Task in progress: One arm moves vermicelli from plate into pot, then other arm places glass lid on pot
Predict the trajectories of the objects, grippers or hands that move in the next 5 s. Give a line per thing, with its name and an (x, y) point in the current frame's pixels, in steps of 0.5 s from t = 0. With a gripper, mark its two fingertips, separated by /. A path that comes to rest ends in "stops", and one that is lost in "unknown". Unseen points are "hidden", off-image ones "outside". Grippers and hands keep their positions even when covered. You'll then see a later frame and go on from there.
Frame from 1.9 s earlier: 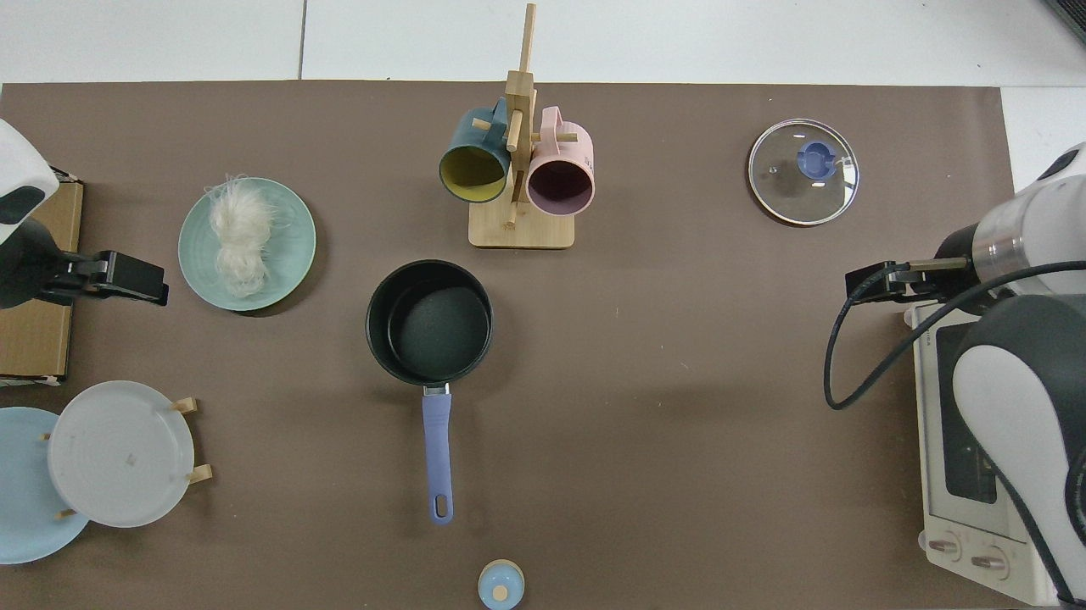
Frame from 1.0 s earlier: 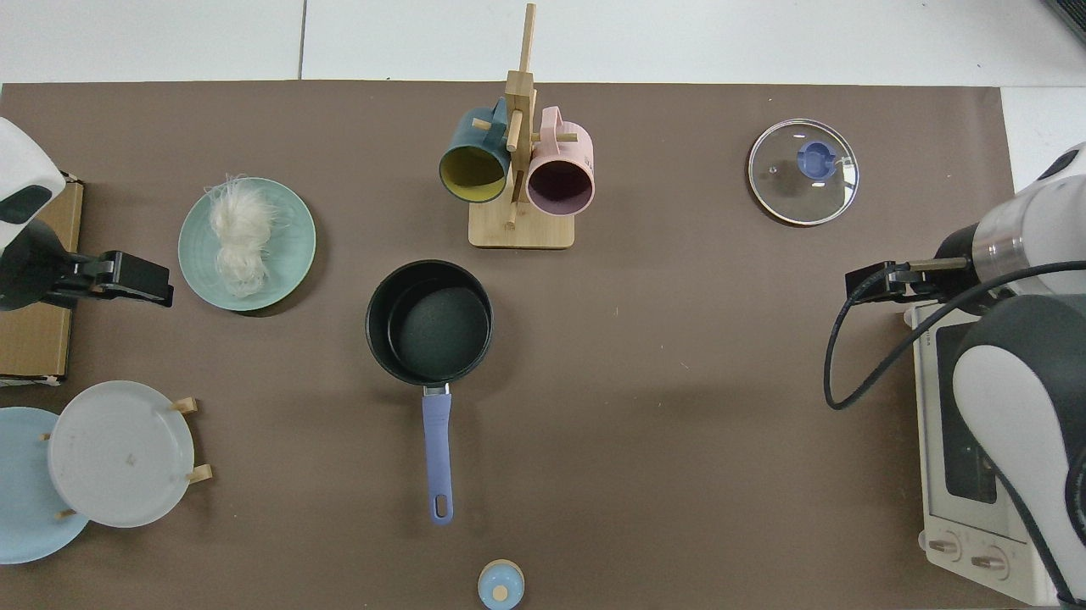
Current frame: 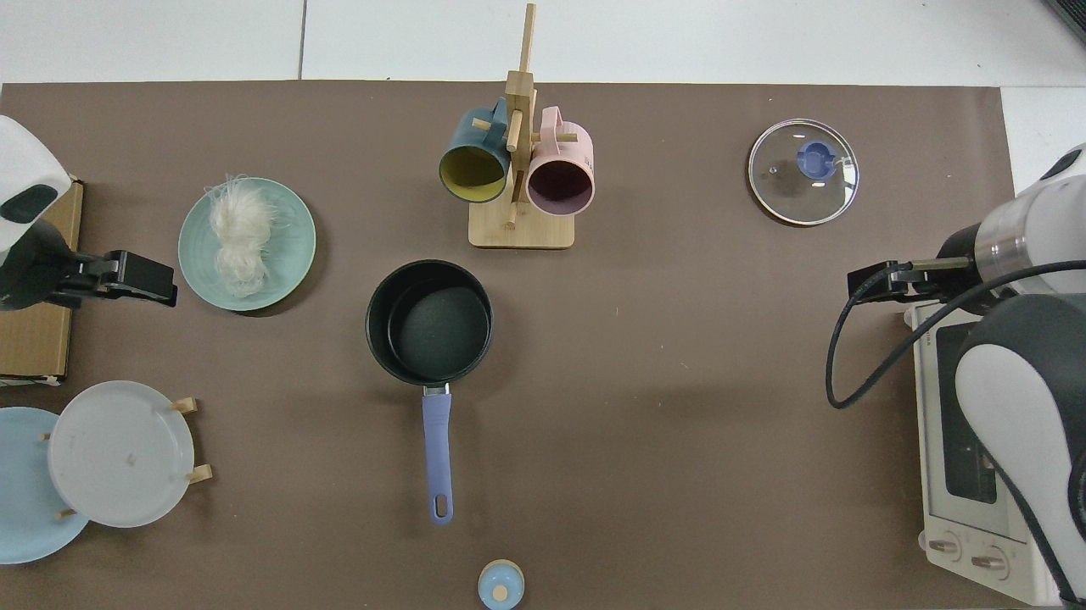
white vermicelli bundle: (241, 237) (241, 237) (241, 237) (241, 237) (241, 237) (241, 237) (241, 237) (222, 232) (195, 233) (291, 256) (394, 297)
robot's left gripper: (171, 297)/(81, 299) (174, 293)/(86, 296) (208, 246)/(128, 249) (250, 229)/(182, 232) (273, 225)/(211, 228) (281, 235)/(222, 239) (271, 242)/(238, 244) (254, 246)/(233, 247) (220, 237)/(196, 239) (301, 251)/(276, 253) (436, 297)/(412, 300)
robot's right gripper: (942, 296)/(858, 297) (942, 296)/(858, 297) (942, 296)/(858, 297) (942, 296)/(859, 297) (959, 280)/(875, 279) (934, 194)/(854, 193) (852, 163)/(790, 160) (839, 161)/(781, 158) stops

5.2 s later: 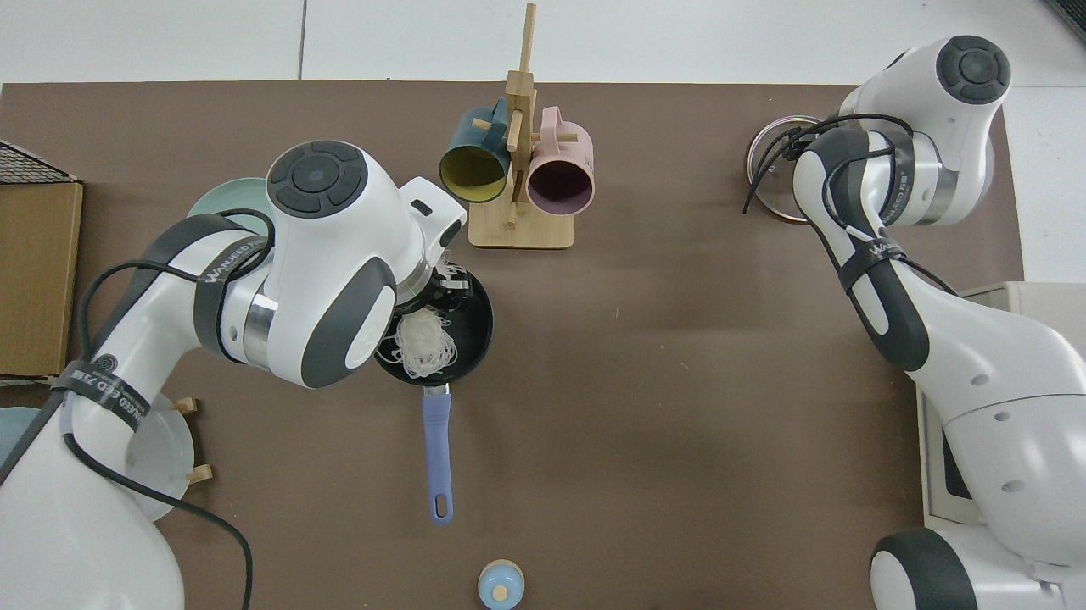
glass lid with blue knob: (799, 169) (806, 158) (852, 200) (828, 269) (677, 298) (518, 316) (438, 319) (433, 322) stops
robot's left gripper: (442, 311)/(419, 314) (452, 332)/(431, 335) (454, 327)/(412, 332) (440, 304)/(368, 314) (302, 265)/(220, 270) (183, 267)/(95, 271) (191, 273)/(103, 277) stops
robot's right gripper: (832, 153)/(794, 155) (838, 141)/(799, 143) (897, 182)/(849, 183) (914, 251)/(864, 251) (704, 298)/(650, 296) (512, 310)/(464, 307) (453, 302)/(408, 300) (453, 305)/(409, 304) (449, 307)/(406, 308) (458, 305)/(392, 305) (617, 260)/(533, 250)

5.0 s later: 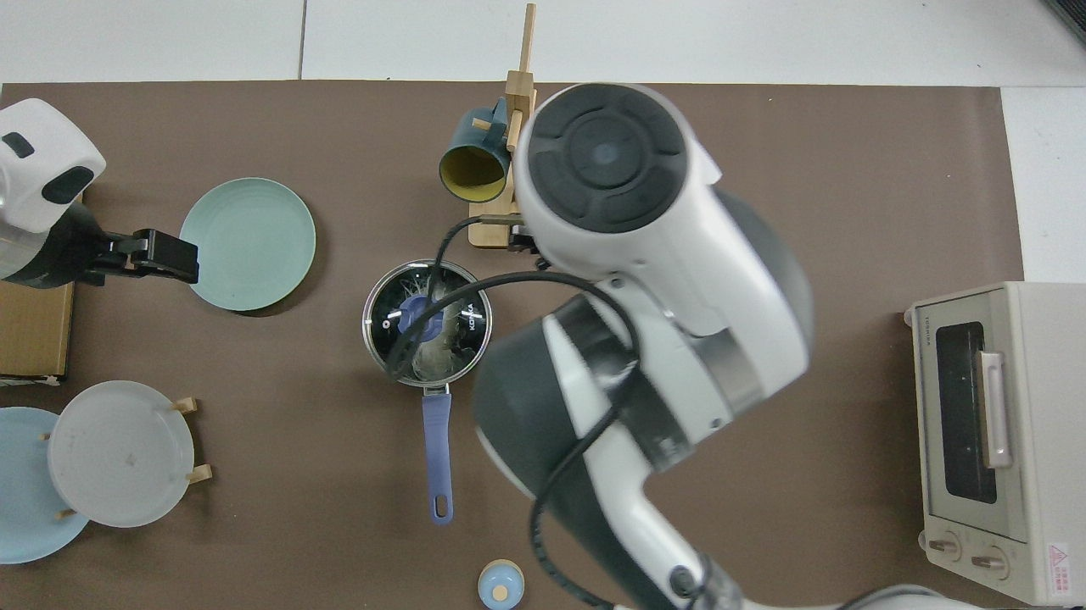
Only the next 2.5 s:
robot's right gripper: (631, 257)/(546, 247) (928, 243)/(840, 237) (986, 281)/(899, 278) (947, 303)/(864, 303) (946, 290)/(862, 291) (955, 274)/(868, 275)

